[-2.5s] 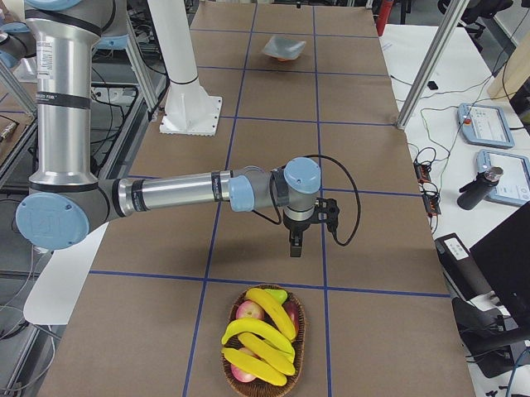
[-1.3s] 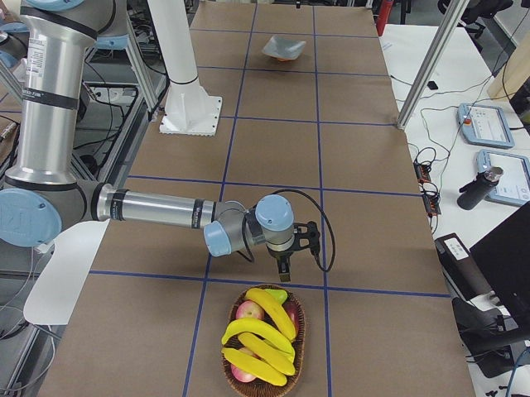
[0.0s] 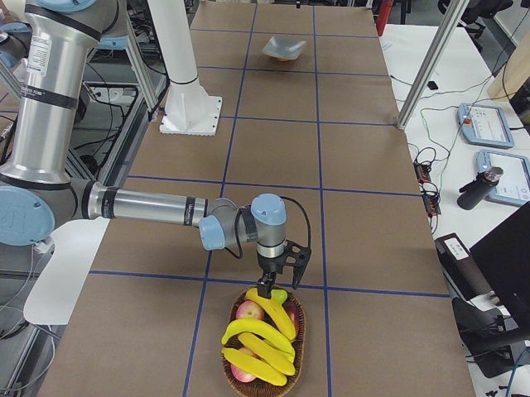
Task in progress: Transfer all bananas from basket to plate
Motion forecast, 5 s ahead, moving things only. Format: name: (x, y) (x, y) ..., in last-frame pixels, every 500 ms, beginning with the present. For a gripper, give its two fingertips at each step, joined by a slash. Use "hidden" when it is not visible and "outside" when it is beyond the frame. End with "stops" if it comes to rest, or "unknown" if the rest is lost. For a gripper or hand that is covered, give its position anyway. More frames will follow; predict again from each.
yellow banana: (274, 311) (274, 311) (274, 311) (274, 311) (274, 311) (275, 311) (275, 312) (277, 311) (281, 303) (290, 285) (326, 219)
robot's right gripper: (279, 273)/(269, 296) (271, 271)/(260, 292) (268, 275)/(257, 294) (264, 282)/(253, 300) (263, 285)/(251, 302) (263, 287)/(251, 303) (265, 287)/(254, 304) (266, 289)/(257, 303) (268, 283)/(262, 293) (279, 263)/(274, 273) (314, 210)/(312, 220)

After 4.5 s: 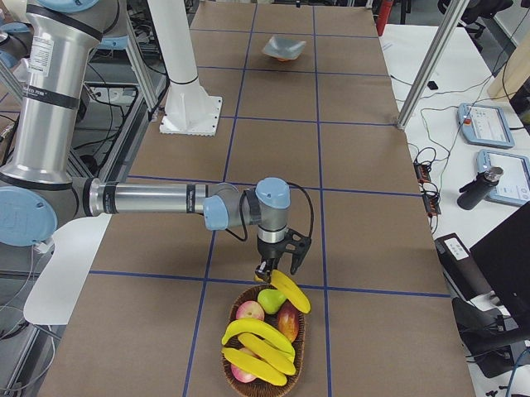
yellow banana: (287, 289) (324, 223) (334, 172) (328, 132) (322, 111) (315, 100) (309, 90) (308, 86) stops
robot's left gripper: (302, 1)/(297, 6) (304, 4)/(299, 8) (317, 13)/(313, 18) (322, 33)/(320, 37) (323, 51)/(324, 52) (317, 60)/(318, 58) (310, 73)/(312, 68) (303, 80)/(307, 75) (303, 82)/(307, 76) (303, 83)/(306, 79) (303, 83)/(305, 80)
robot's right gripper: (277, 266)/(272, 275) (312, 214)/(309, 224) (326, 157)/(325, 166) (317, 117)/(316, 125) (303, 98)/(302, 107) (295, 88)/(294, 97) (294, 82)/(293, 91) (293, 77)/(293, 86) (292, 74)/(292, 84) (291, 73)/(292, 82) (292, 70)/(293, 88)

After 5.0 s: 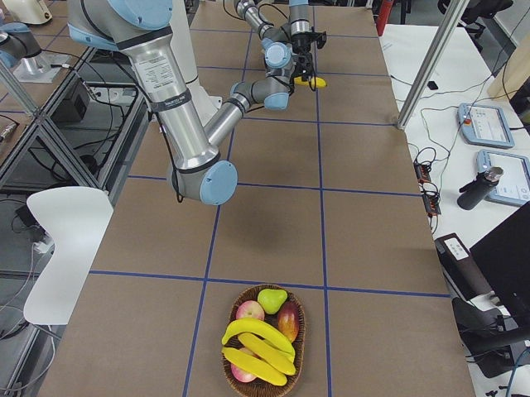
yellow banana: (308, 82) (308, 61) (303, 53) (296, 46) (290, 39) (287, 40) (285, 44) (282, 48) stops
robot's left gripper: (303, 83)/(304, 80) (305, 68)/(307, 66) (304, 49)/(305, 49) (294, 41)/(296, 41) (288, 38)/(289, 39) (287, 38)/(288, 39) (287, 38)/(288, 40) (289, 39)/(291, 40) (295, 39)/(297, 40) stops
robot's right gripper: (292, 70)/(293, 88) (297, 87)/(297, 110) (308, 114)/(305, 136) (311, 123)/(308, 145) (312, 125)/(308, 147) (310, 127)/(307, 149) (308, 132)/(306, 154) (309, 143)/(307, 166) (311, 198)/(310, 222) (294, 258)/(292, 286) (274, 313)/(271, 347)

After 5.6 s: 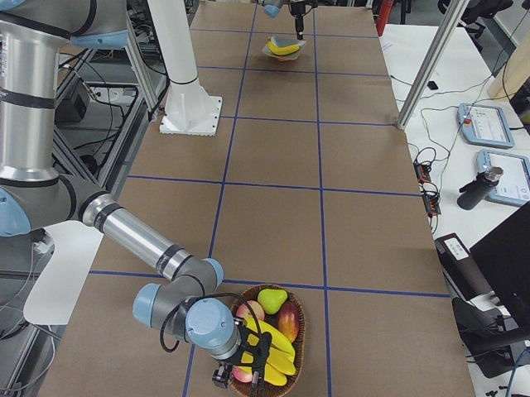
long yellow banana: (254, 366) (254, 366) (254, 366) (254, 366) (254, 366) (255, 365) (258, 363) (265, 355) (282, 335) (299, 314) (316, 283)
straight yellow banana: (267, 353) (267, 353) (267, 353) (267, 353) (267, 353) (269, 352) (271, 349) (274, 344) stops
robot's right gripper: (243, 337)/(232, 373) (239, 342)/(225, 376) (243, 340)/(228, 373) (247, 337)/(231, 370) (246, 337)/(231, 369) (244, 340)/(231, 368) (246, 345)/(241, 359) (252, 338)/(247, 352) (259, 331)/(254, 344) (272, 315)/(268, 329) (299, 275)/(296, 288)

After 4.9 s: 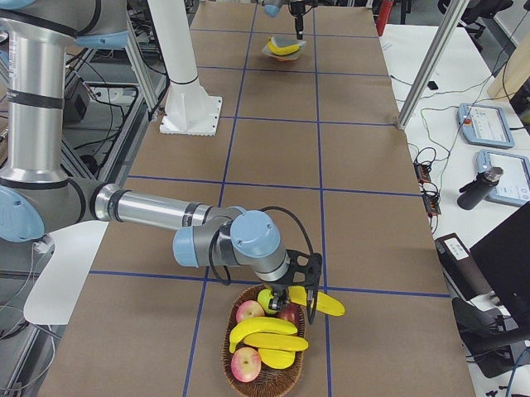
long yellow banana: (311, 299) (333, 229) (344, 170) (332, 131) (321, 95) (320, 89) (319, 82) (318, 78) (316, 77) stops
robot's left gripper: (299, 38)/(300, 38) (310, 44)/(312, 44) (324, 50)/(329, 48) (326, 61)/(333, 57) (319, 71)/(327, 64) (314, 76)/(321, 68) (312, 77)/(320, 70) (311, 79)/(318, 72) (312, 80)/(317, 75) stops
robot's right gripper: (290, 287)/(287, 301) (326, 220)/(325, 232) (332, 159)/(333, 168) (316, 109)/(316, 118) (305, 88)/(306, 96) (301, 78)/(302, 86) (302, 76)/(302, 84) (302, 74)/(303, 82) (300, 72)/(300, 80) (300, 69)/(301, 79) (300, 67)/(302, 89)

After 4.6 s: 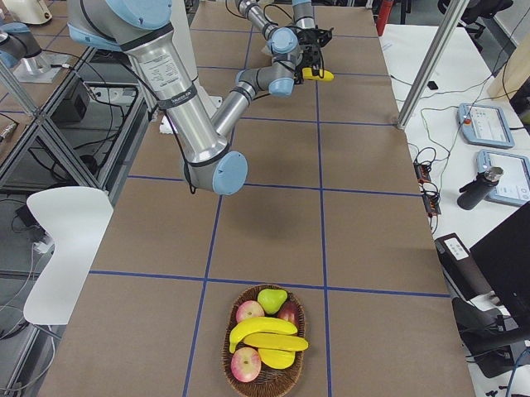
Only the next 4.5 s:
long yellow banana: (316, 74) (314, 73) (308, 61) (302, 47) (296, 35) (293, 33) (289, 31) (287, 33) (286, 39) (285, 44)
robot's left gripper: (312, 78)/(315, 75) (310, 76)/(314, 73) (312, 51)/(315, 49) (299, 43)/(301, 43) (296, 37)/(298, 37) (299, 32)/(300, 34) (291, 30)/(292, 32) (284, 33)/(286, 36) (282, 38)/(284, 40) (282, 40)/(283, 42)
robot's right gripper: (300, 67)/(301, 79) (301, 71)/(303, 92) (310, 87)/(310, 109) (312, 97)/(311, 119) (314, 102)/(313, 123) (319, 106)/(317, 128) (322, 111)/(319, 133) (322, 114)/(319, 135) stops

